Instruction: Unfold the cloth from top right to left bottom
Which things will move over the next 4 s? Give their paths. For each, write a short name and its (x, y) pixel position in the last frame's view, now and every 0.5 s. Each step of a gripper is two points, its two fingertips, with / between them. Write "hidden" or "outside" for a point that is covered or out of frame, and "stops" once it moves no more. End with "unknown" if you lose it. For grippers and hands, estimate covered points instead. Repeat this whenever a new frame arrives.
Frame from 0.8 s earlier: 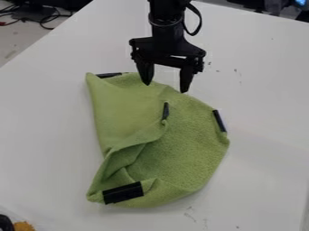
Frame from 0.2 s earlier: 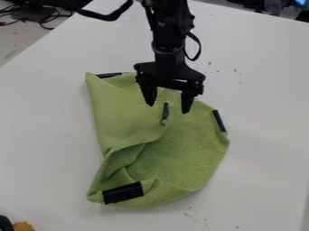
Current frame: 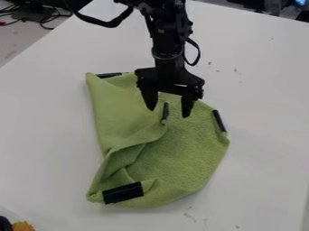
green cloth with black tape tabs: (153, 139) (153, 139) (153, 139) (152, 140) (145, 143) (134, 147) (124, 149) (118, 151) (113, 153)
black robot gripper: (152, 110)/(185, 117) (158, 115)/(177, 119) (165, 120)/(170, 121) (155, 98)/(160, 98) (112, 95)/(116, 95) (63, 113)/(68, 113) (27, 132)/(32, 131) (11, 149)/(17, 148) (3, 153)/(13, 150)

